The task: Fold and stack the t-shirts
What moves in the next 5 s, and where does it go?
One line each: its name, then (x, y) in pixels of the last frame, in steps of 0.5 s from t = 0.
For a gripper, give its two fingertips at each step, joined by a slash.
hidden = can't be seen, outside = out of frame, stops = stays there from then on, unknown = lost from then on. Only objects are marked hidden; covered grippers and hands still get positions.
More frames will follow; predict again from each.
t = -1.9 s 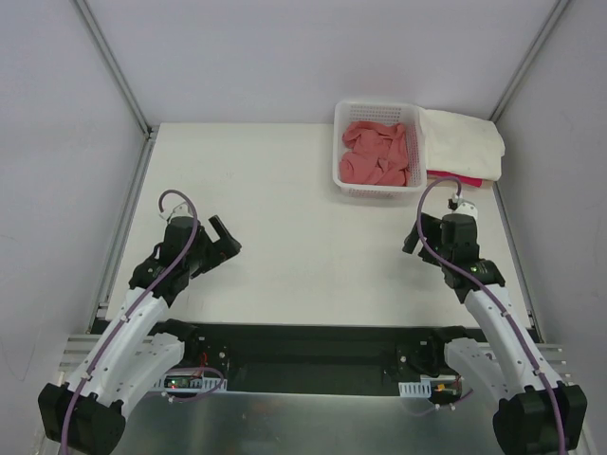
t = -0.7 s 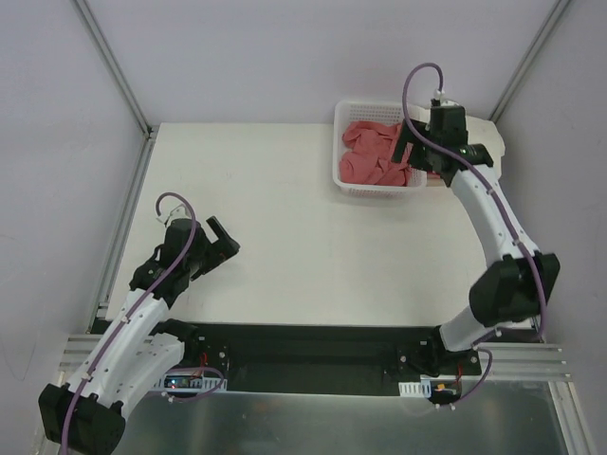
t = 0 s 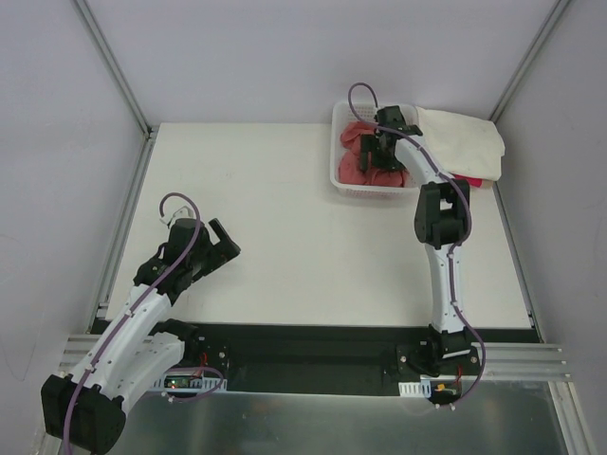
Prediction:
salmon-red t-shirt: (374, 155) (371, 156) (329, 127) (295, 238) (311, 257) (312, 258) (312, 258) (311, 256) (309, 246) (297, 226) (308, 244)
robot's left gripper: (210, 265)/(238, 248) (212, 267)/(239, 251) (214, 271)/(241, 255) (214, 272)/(239, 258) (212, 284)/(239, 267) (225, 297)/(249, 280) (238, 290)/(239, 290) (226, 271)/(227, 271) (201, 222)/(202, 221) (81, 207)/(82, 207) (25, 213)/(26, 214)
robot's right gripper: (365, 171)/(389, 171) (373, 158)/(374, 158) (344, 93)/(344, 93) (329, 169)/(337, 164) (370, 240)/(402, 236) (375, 256)/(407, 258) (381, 247)/(413, 252) (372, 229)/(396, 233) (388, 203)/(389, 203) (483, 134)/(484, 133) (529, 112)/(530, 112)

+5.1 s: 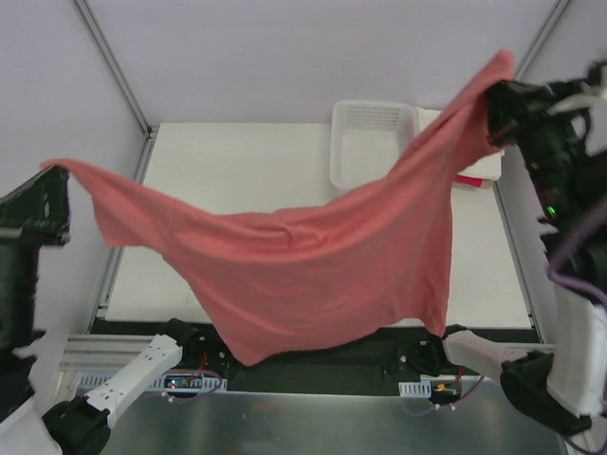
salmon-red t-shirt: (313, 252) (290, 232) (284, 234) (284, 234) (291, 237) (318, 246) (321, 246) (319, 241) (318, 232) stops
robot's left gripper: (65, 158)/(66, 158) (94, 208)/(126, 180) (141, 201)/(170, 176) (198, 222)/(222, 203) (212, 243)/(237, 225) (277, 280)/(308, 275) (264, 252)/(295, 244) (255, 261)/(285, 252) (268, 258)/(297, 248) (265, 257)/(293, 246) (218, 307)/(245, 290)
robot's right gripper: (486, 75)/(487, 75) (325, 116)/(346, 109) (350, 144)/(383, 135) (319, 270)/(347, 261) (330, 269)/(359, 266) (369, 232)/(399, 236) (349, 287)/(380, 283) (355, 288)/(386, 290) (371, 243)/(401, 249) (380, 250)/(412, 255) (401, 269)/(431, 283)

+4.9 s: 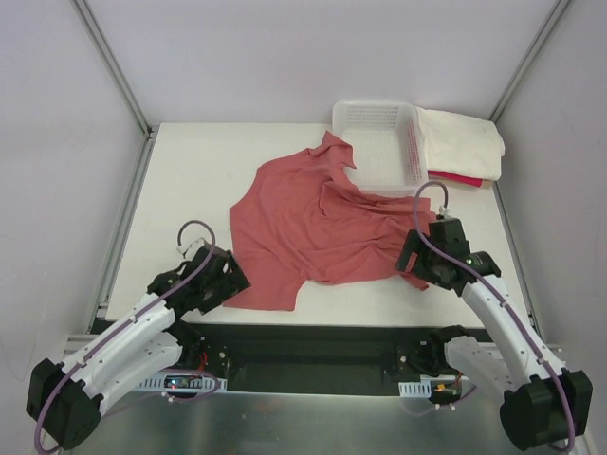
salmon-red t-shirt: (320, 229) (320, 229) (320, 229) (320, 229) (320, 226) (322, 207) (293, 228) (280, 277) (301, 269) (307, 272) (309, 276)
robot's left gripper: (220, 301)/(248, 283) (234, 298)/(236, 296) (235, 290)/(236, 289) (234, 289)/(235, 289) (235, 279)/(236, 279) (205, 210)/(206, 209) (80, 152)/(80, 152) outside (178, 81)/(180, 81) (227, 165)/(228, 165) (225, 181)/(226, 181)
robot's right gripper: (397, 266)/(428, 278) (407, 275)/(437, 292) (414, 286)/(427, 295) (414, 281)/(424, 289) (417, 275)/(417, 275) (460, 229)/(461, 229) (529, 192)/(529, 192) (586, 205)/(586, 205) (453, 144)/(453, 144) (419, 185)/(420, 185) (422, 195)/(422, 195)

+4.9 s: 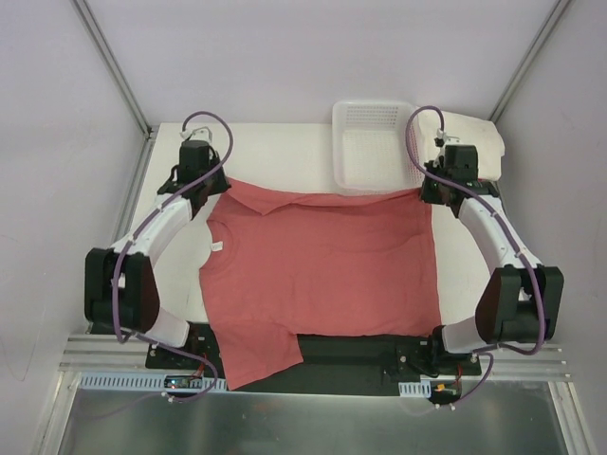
robot's left gripper: (226, 180)/(227, 180) (218, 219)/(219, 218) (220, 244)/(221, 244) (218, 287)/(234, 274) (224, 264)/(247, 244) (241, 246)/(264, 228) (241, 244)/(265, 227) (240, 244)/(264, 227) (237, 244)/(260, 226) stops
robot's right gripper: (421, 194)/(421, 194) (424, 208)/(424, 208) (432, 220)/(433, 221) (427, 249)/(451, 256) (399, 238)/(429, 247) (399, 234)/(427, 246) (420, 229)/(442, 238) (427, 241)/(432, 243) (439, 225)/(439, 225) (426, 240)/(439, 245) (421, 258)/(432, 267)

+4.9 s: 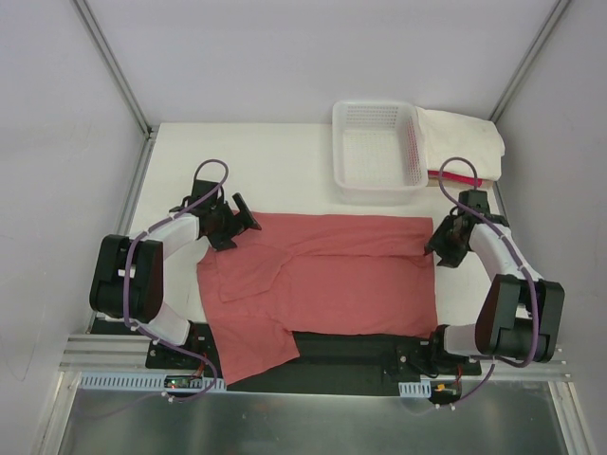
salmon-red t-shirt: (306, 283) (306, 283) (305, 283) (305, 283) (305, 283) (305, 284) (304, 279) (305, 265) (305, 259) stops
robot's left gripper: (234, 244)/(258, 227) (234, 245)/(258, 229) (234, 245)/(258, 229) (234, 245)/(258, 229) (234, 245)/(258, 229) (234, 246)/(258, 229) (231, 247)/(256, 230) (234, 227)/(257, 210) (229, 225)/(253, 208) (236, 275)/(265, 263) (220, 341)/(248, 333)
robot's right gripper: (425, 253)/(437, 262) (417, 248)/(425, 258) (422, 252)/(426, 257) (436, 226)/(436, 227) (427, 258)/(434, 262) (414, 249)/(429, 259) (402, 247)/(416, 257) (403, 227)/(417, 238) (401, 222)/(426, 239) (420, 243)/(448, 260) (420, 251)/(450, 268)

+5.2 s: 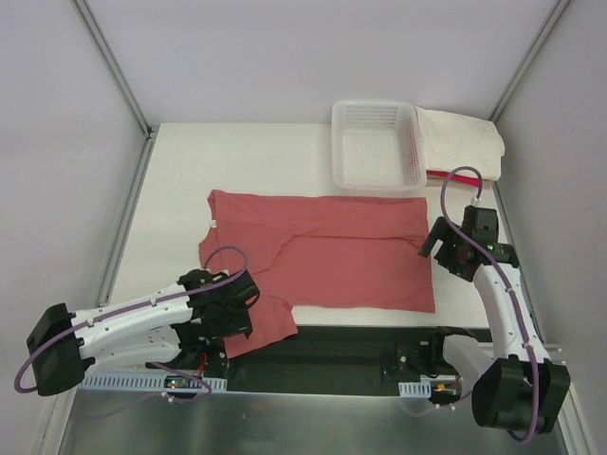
salmon-red t-shirt: (305, 259) (305, 259) (305, 259) (306, 258) (306, 257) (307, 256) (308, 255) (311, 249) (311, 241) (313, 236) (313, 233)
robot's left gripper: (225, 343)/(246, 337) (230, 347)/(246, 342) (236, 348)/(243, 346) (242, 341)/(243, 341) (242, 332)/(243, 331) (241, 326)/(242, 326) (244, 313)/(245, 313) (246, 286)/(247, 286) (249, 251)/(250, 251) (241, 230)/(241, 230) (236, 223)/(236, 223)
robot's right gripper: (421, 253)/(450, 269) (423, 255)/(452, 272) (423, 257)/(453, 273) (416, 269)/(443, 288) (406, 295)/(427, 316) (416, 304)/(423, 311) (421, 307)/(421, 307) (420, 273)/(420, 273) (419, 248)/(419, 248) (421, 236)/(421, 236) (422, 232)/(422, 232)

